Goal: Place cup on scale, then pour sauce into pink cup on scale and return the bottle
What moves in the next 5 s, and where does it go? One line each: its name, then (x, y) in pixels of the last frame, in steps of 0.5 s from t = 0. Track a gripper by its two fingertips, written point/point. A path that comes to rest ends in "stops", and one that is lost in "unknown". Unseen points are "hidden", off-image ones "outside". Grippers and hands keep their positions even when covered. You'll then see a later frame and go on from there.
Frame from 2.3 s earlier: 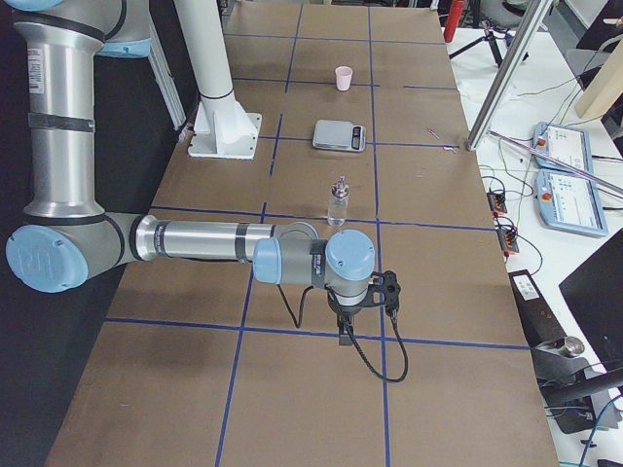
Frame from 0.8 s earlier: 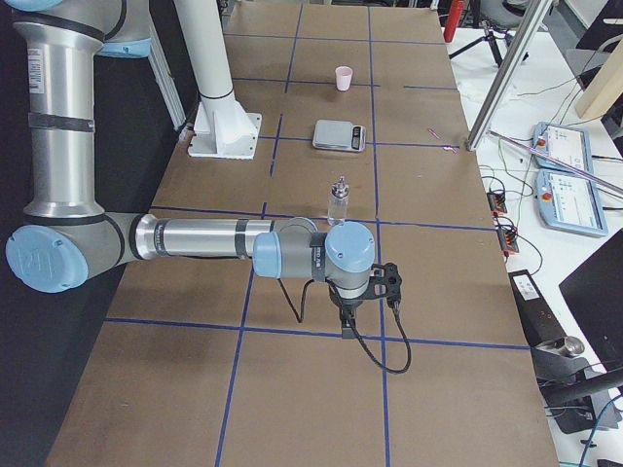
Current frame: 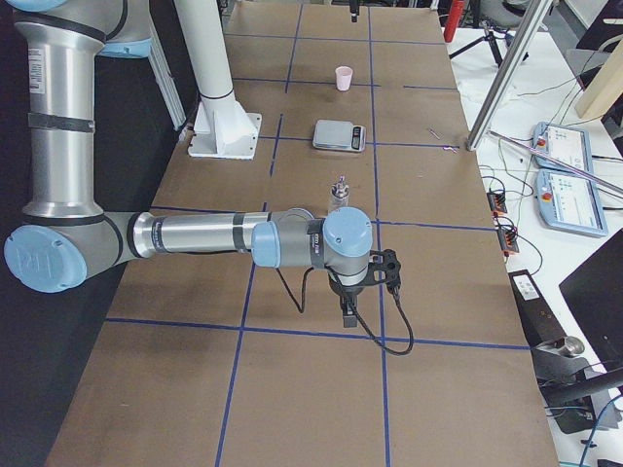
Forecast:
pink cup: (344, 78) (344, 78) (344, 78) (344, 78) (344, 78) (343, 76) (341, 74) (342, 76) (345, 84) (346, 93) (343, 104)
robot's left gripper: (354, 17)/(351, 24) (344, 44)/(345, 52) (338, 61)/(340, 71) (339, 68)/(342, 78) (339, 69)/(341, 79) (338, 74)/(339, 80) (337, 76)/(337, 77) (339, 67)/(339, 68) (345, 69)/(345, 70) (335, 99)/(336, 99) (331, 113)/(331, 113)
robot's right gripper: (345, 285)/(348, 320) (351, 276)/(352, 310) (352, 274)/(354, 308) (354, 271)/(356, 305) (355, 268)/(358, 302) (356, 267)/(359, 300) stops

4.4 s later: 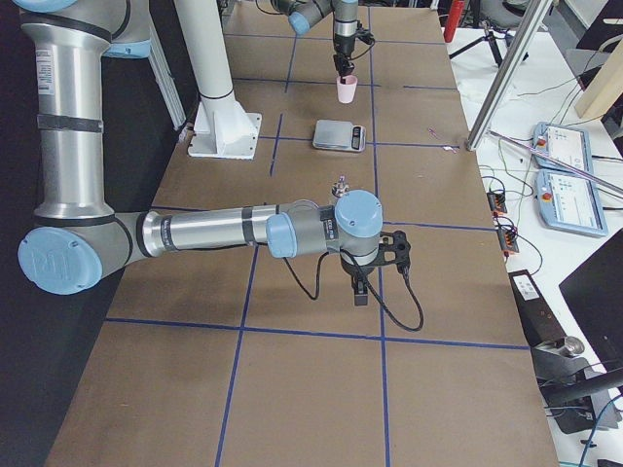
pink cup: (347, 90) (344, 101) (342, 112) (340, 121) stops
robot's left gripper: (338, 91)/(338, 91) (332, 110)/(332, 111) (331, 116)/(331, 117) (331, 118)/(332, 119) (327, 105)/(333, 113) (333, 76)/(340, 85) (344, 57)/(349, 66) (354, 45)/(358, 55) (363, 30)/(362, 40) (367, 15)/(363, 27) (371, 10)/(366, 22)
robot's right gripper: (357, 264)/(360, 298) (357, 263)/(360, 296) (356, 262)/(360, 296) (356, 262)/(360, 295) (359, 248)/(362, 281) (349, 192)/(350, 223) (324, 146)/(320, 171) (306, 152)/(302, 174) (310, 166)/(308, 187) (319, 184)/(318, 204) (322, 191)/(322, 210)

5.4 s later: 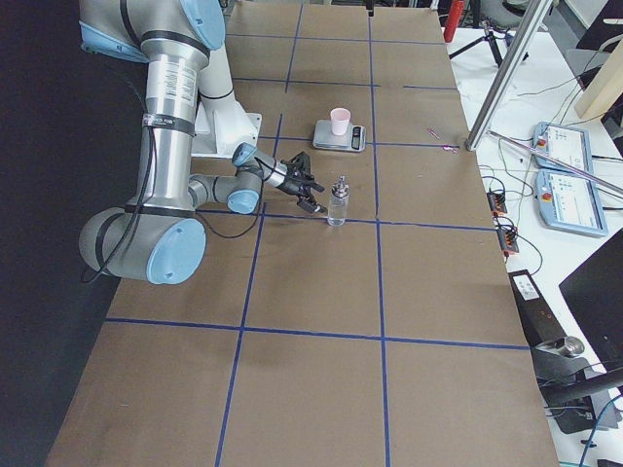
clear glass sauce bottle: (338, 203) (338, 203) (338, 203) (339, 203) (340, 202) (347, 185) (357, 159) (355, 146) (353, 133) (351, 124) (351, 126)
robot's left gripper: (372, 9)/(367, 21) (372, 8)/(367, 21) (372, 8)/(367, 21) (372, 8)/(368, 20) (373, 8)/(368, 20) (372, 8)/(368, 20) (372, 8)/(368, 20) (369, 1)/(362, 13) outside/(360, 8) outside/(358, 9) outside/(354, 7)
robot's right gripper: (323, 191)/(325, 210) (326, 195)/(328, 213) (332, 200)/(334, 218) (337, 199)/(339, 216) (341, 199)/(343, 215) (352, 187)/(354, 200) (360, 159)/(364, 171) (363, 138)/(368, 145) (362, 129)/(369, 130) (354, 128)/(361, 125) (354, 131)/(360, 126)

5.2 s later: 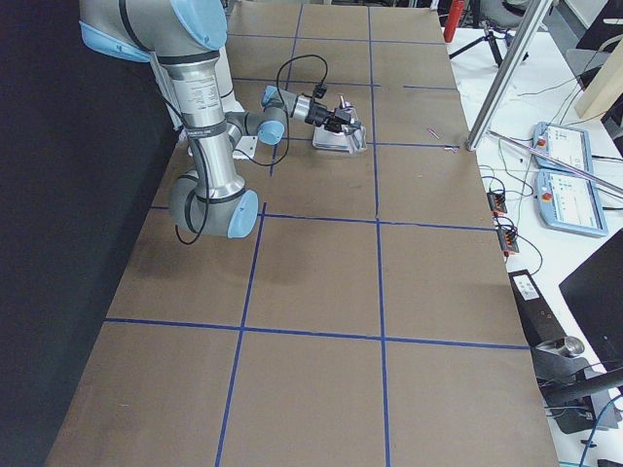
clear glass sauce bottle: (351, 126) (353, 129) (354, 131) (356, 123) (358, 115) (359, 111) (359, 110) (358, 116) (357, 123) stops
robot's right gripper: (355, 132)/(360, 126) (357, 137)/(362, 129) (359, 136)/(363, 123) (361, 134)/(364, 118) (362, 125)/(366, 108) (364, 120)/(366, 101) (364, 118)/(366, 100) (363, 124)/(366, 107) (361, 127)/(365, 114) (359, 128)/(364, 121) (357, 118)/(361, 122)

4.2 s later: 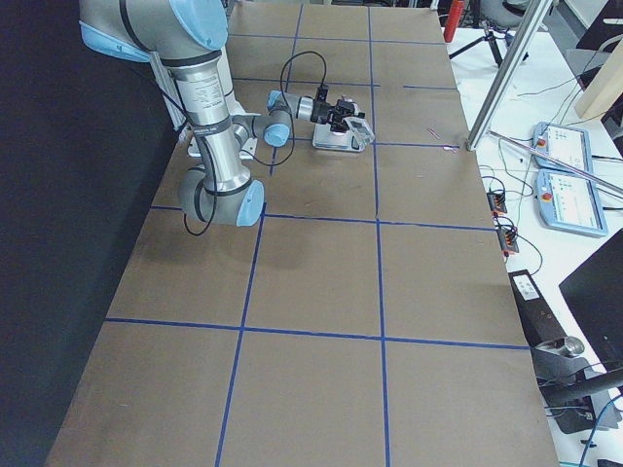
clear glass sauce bottle: (356, 125) (354, 123) (353, 121) (358, 146) (364, 178) (366, 197) (362, 197) (358, 196) (355, 197) stops
robot's right gripper: (361, 128)/(365, 117) (358, 125)/(363, 123) (356, 116)/(360, 123) (360, 140)/(363, 151) (371, 183)/(373, 196) (373, 194)/(372, 208) (369, 195)/(368, 210) (364, 193)/(363, 208) (360, 193)/(359, 206) stops

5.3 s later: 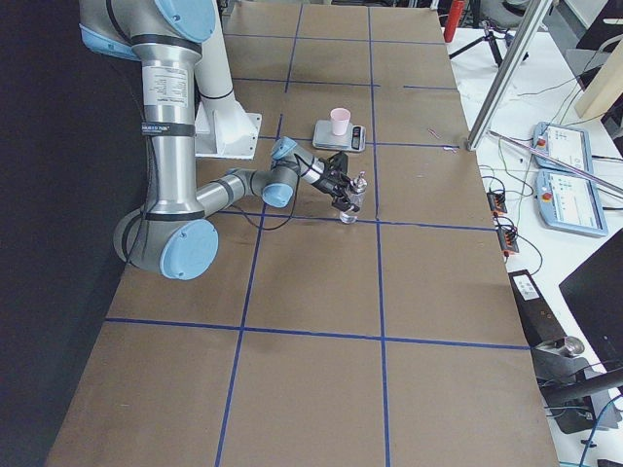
robot's right gripper: (359, 197)/(358, 210) (358, 194)/(358, 209) (357, 185)/(356, 205) (344, 181)/(343, 199) (334, 181)/(333, 198) (320, 166)/(317, 180) (325, 140)/(321, 152) (351, 139)/(352, 156) (367, 184)/(373, 209) (350, 249)/(357, 280) (339, 291)/(344, 325)

